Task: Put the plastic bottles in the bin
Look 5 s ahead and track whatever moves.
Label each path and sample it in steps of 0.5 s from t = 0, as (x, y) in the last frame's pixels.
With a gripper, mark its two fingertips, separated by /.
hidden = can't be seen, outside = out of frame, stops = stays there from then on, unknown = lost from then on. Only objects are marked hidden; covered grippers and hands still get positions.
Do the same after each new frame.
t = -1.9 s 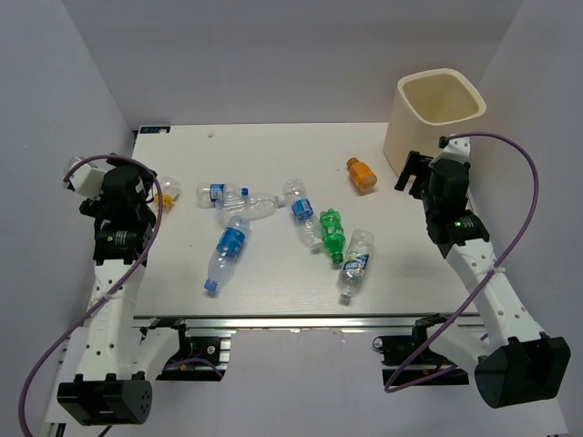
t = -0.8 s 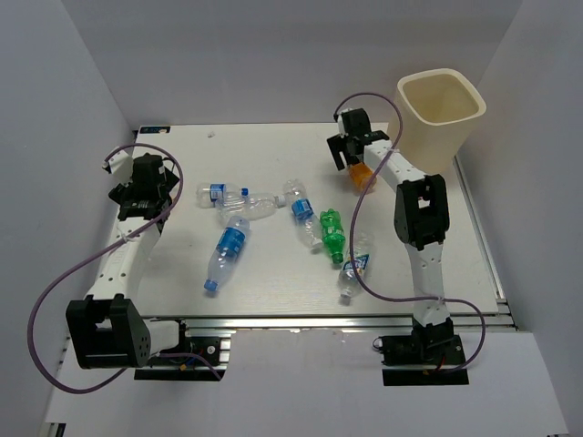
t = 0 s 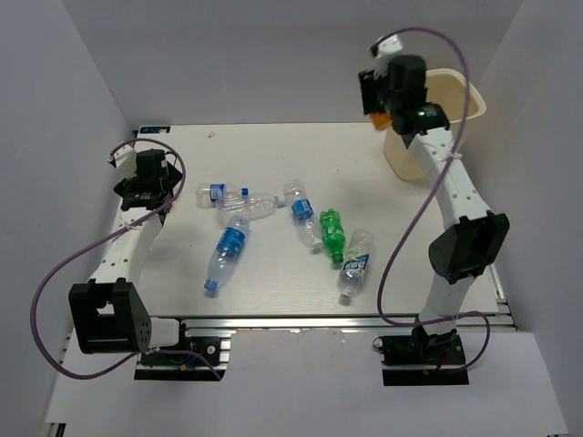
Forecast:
orange juice bottle: (379, 111) (425, 110) hidden hidden hidden hidden hidden hidden hidden hidden hidden
clear bottle with green, white and blue label: (355, 264) (355, 264) (355, 264) (355, 264) (357, 260) (362, 250) hidden hidden hidden hidden hidden
large bottle with blue label and blue cap: (227, 253) (227, 253) (227, 253) (227, 253) (227, 253) (227, 253) (227, 253) (227, 253) (229, 254) (245, 250) (278, 216)
robot's left gripper: (146, 196)/(167, 174) (145, 191)/(166, 169) (151, 187)/(172, 165) (154, 185)/(175, 163) (154, 189)/(175, 167) (154, 190)/(176, 169) (172, 188)/(192, 168) (205, 209)/(231, 196) (211, 257)/(238, 248) (237, 266)/(255, 264) (275, 211)/(292, 215)
robot's right gripper: (366, 97)/(387, 90) (441, 76)/(472, 79) (378, 112)/(411, 110) (339, 253)/(367, 252) (346, 254)/(374, 258) (358, 219)/(377, 221) (419, 60)/(443, 62) (441, 72)/(473, 75) (400, 98)/(431, 99) (379, 153)/(405, 156) (323, 188)/(337, 177)

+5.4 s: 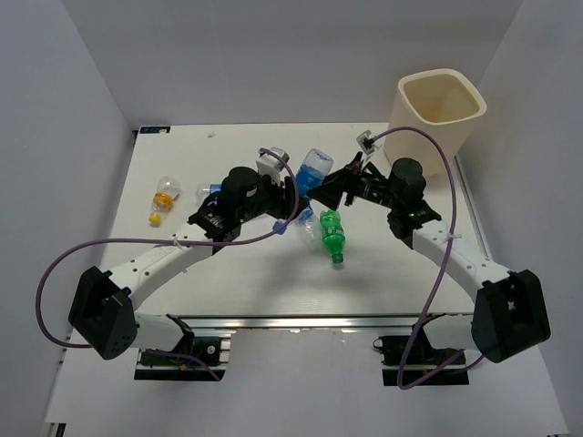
large bottle with blue label and blue cap: (302, 189) (330, 159) (404, 87) (449, 98) (434, 115) stops
green soda bottle: (333, 235) (333, 235) (333, 235) (333, 235) (333, 235) (333, 235) (339, 229) (351, 194) (438, 97) hidden (455, 126)
robot's left gripper: (295, 195)/(310, 203) (298, 193)/(320, 206) (216, 180)/(242, 172) (196, 192)/(222, 178) (195, 193)/(221, 179) (196, 202)/(221, 188) (197, 199)/(222, 185) (197, 198)/(222, 185) (193, 195)/(218, 181) (186, 184)/(213, 170) (186, 190)/(212, 174)
robot's right gripper: (306, 191)/(318, 180) (306, 172)/(315, 168) (407, 53)/(426, 54) (449, 62)/(481, 67) (412, 63)/(447, 57) (320, 203)/(344, 194) (321, 233)/(344, 231) (340, 191)/(356, 190) (440, 58)/(462, 61) (425, 57)/(456, 58) (286, 168)/(311, 159)

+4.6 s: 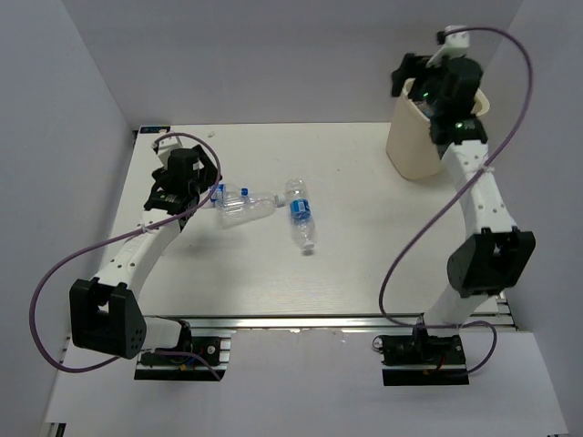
slim bottle with blue label and white cap: (302, 215) (301, 215) (303, 215) (312, 212) (399, 90) (428, 95) (429, 108) hidden hidden (432, 112) (432, 112)
clear bottle without label: (250, 208) (250, 208) (250, 208) (250, 208) (250, 208) (250, 208) (250, 208) (250, 208) (250, 208) (265, 215) (285, 222)
robot's left gripper: (185, 185)/(211, 170) (187, 196)/(213, 180) (192, 207)/(217, 191) (193, 212)/(217, 195) (193, 213)/(217, 197) (195, 219)/(219, 203) (195, 219)/(219, 203) (198, 220)/(221, 205) (213, 210)/(236, 196) (231, 208)/(253, 198) (248, 202)/(271, 195)
robot's right gripper: (391, 74)/(422, 73) (285, 188)/(310, 179) (289, 205)/(312, 198) (303, 208)/(314, 206) (361, 105)/(377, 104) (451, 44)/(478, 47) (438, 53)/(472, 54) (399, 63)/(431, 52) (359, 100)/(385, 84) (339, 136)/(357, 116) (302, 208)/(312, 188)

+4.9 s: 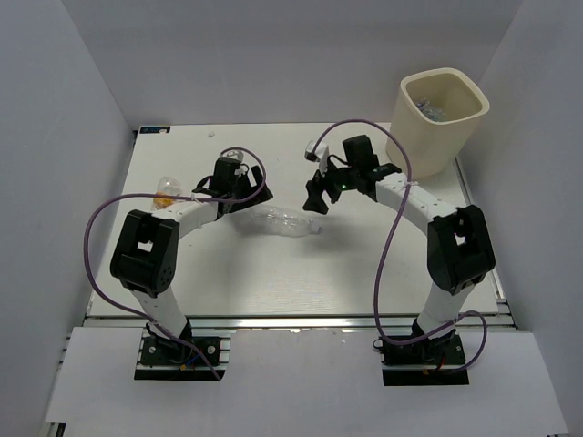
clear bottle without label: (285, 222) (282, 219) (284, 215) (386, 98) (440, 58) (437, 86) (437, 84) (437, 84) (437, 84) (437, 84) hidden
small bottle with blue label and blue cap: hidden (221, 198) (221, 204) (221, 212) (221, 215) (222, 208) (223, 200) (261, 186) (291, 187) (298, 191) (357, 130)
robot's left gripper: (248, 203)/(271, 196) (232, 187)/(257, 178) (202, 197)/(226, 182) (202, 211)/(224, 193) (205, 214)/(226, 196) (208, 215)/(227, 196) (214, 212)/(230, 197) (254, 187)/(270, 185) (297, 184)/(306, 197) (301, 189)/(310, 202) (264, 162)/(289, 175)
robot's right gripper: (304, 206)/(313, 187) (283, 225)/(291, 205) (288, 222)/(292, 214) (371, 102)/(389, 95) (427, 74)/(458, 73) (409, 88)/(441, 80) (378, 116)/(406, 101) (355, 135)/(377, 128) (311, 174)/(322, 168) (298, 173)/(304, 170) (341, 122)/(354, 120)

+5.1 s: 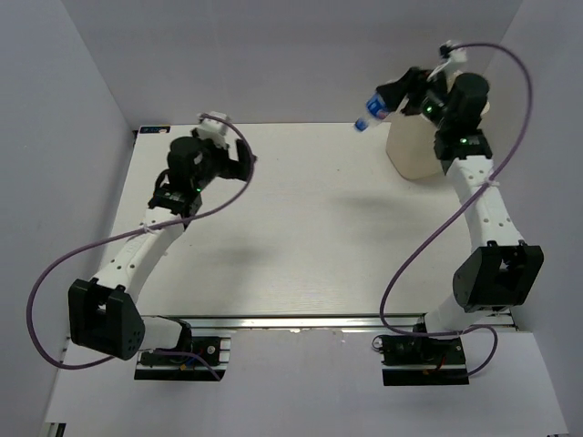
small bottle with blue label and blue cap: (381, 106) (460, 74) (451, 108) (452, 109) hidden (452, 109) stops
small bottle with orange label and yellow cap: hidden (163, 200) (164, 200) (166, 197) (185, 184) (262, 181) (283, 189) (292, 183) (348, 132) (435, 77) (461, 88)
robot's left gripper: (228, 148)/(255, 157) (148, 168)/(177, 170) (149, 190)/(174, 194) (159, 193)/(172, 194) (190, 170)/(203, 174) (273, 173)/(281, 188) (294, 184)/(301, 200) (294, 181)/(302, 197) (273, 155)/(294, 175) (218, 156)/(245, 158) (210, 160)/(237, 161)
robot's right gripper: (377, 88)/(396, 87) (458, 57)/(482, 61) (441, 79)/(470, 83) (449, 58)/(484, 60) (361, 130)/(383, 123) (309, 177)/(319, 161) (290, 169)/(307, 168) (286, 181)/(300, 182) (347, 121)/(364, 125) (447, 58)/(470, 65) (456, 73)/(479, 80)

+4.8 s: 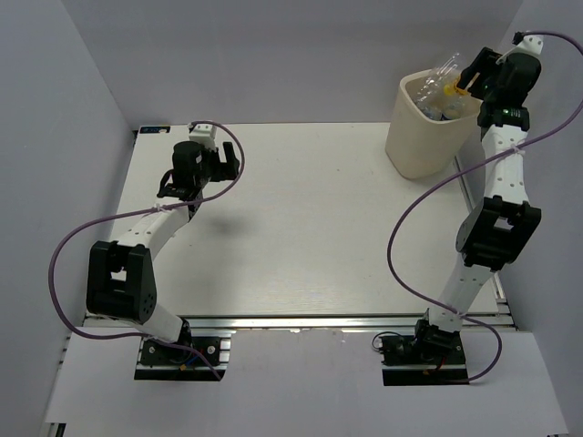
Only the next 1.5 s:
clear bottle without label: (436, 82) (436, 90) (435, 96) (431, 97)
small bottle with orange label and yellow cap: (465, 86) (452, 93) (444, 98) (441, 102)
robot's left gripper: (211, 160)/(238, 162) (208, 162)/(236, 162) (189, 161)/(217, 153) (158, 180)/(182, 160)
robot's right gripper: (464, 72)/(487, 80) (446, 77)/(472, 85) (467, 77)/(497, 87) (455, 186)/(480, 207)

